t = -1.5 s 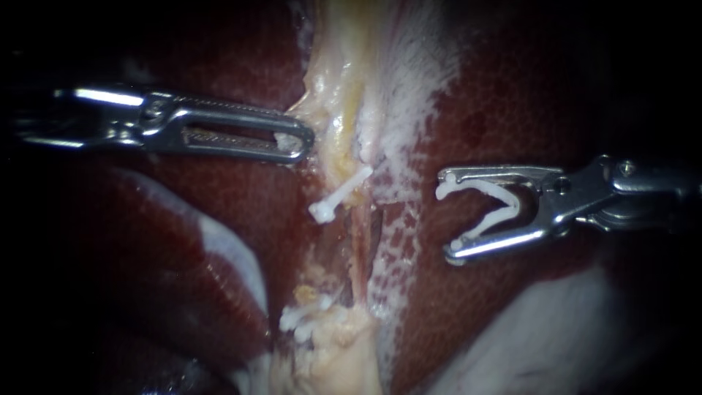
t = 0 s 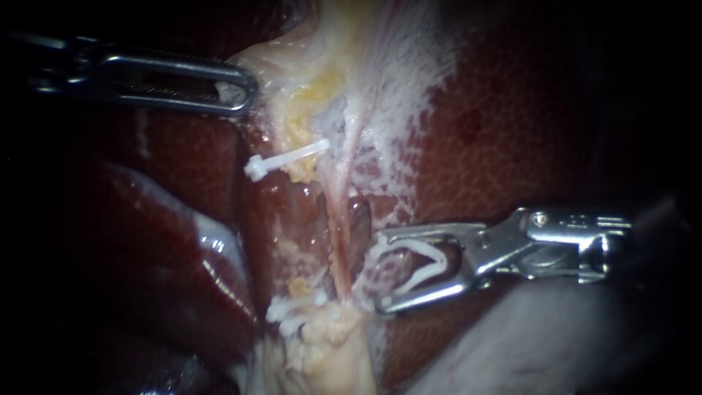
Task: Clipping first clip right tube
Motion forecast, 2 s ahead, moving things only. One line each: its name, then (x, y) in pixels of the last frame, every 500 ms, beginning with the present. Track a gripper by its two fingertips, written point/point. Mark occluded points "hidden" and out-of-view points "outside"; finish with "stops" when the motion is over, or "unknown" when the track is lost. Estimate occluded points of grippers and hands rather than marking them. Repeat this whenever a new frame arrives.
white V-shaped surgical clip: (410, 268) (381, 267) (359, 289) (354, 307) (353, 320)
right gripper: (378, 236)/(378, 307) (351, 237)/(349, 306) (324, 262)/(329, 333) (318, 280)/(330, 353) (317, 292)/(335, 366)

